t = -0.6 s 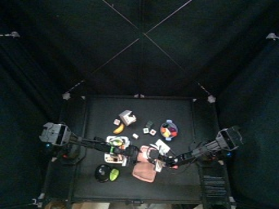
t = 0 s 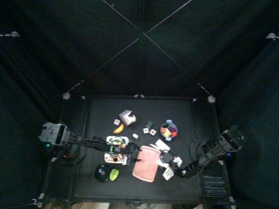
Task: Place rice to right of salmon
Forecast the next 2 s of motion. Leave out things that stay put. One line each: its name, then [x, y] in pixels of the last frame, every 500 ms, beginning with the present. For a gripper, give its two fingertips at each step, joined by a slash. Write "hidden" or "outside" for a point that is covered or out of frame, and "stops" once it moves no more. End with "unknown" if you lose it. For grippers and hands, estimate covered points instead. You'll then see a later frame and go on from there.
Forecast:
robot's right gripper: [160, 168]/[165, 162] [167, 171]/[173, 168] [177, 166]/[185, 164] [176, 164]/[183, 162] [175, 164]/[183, 163]

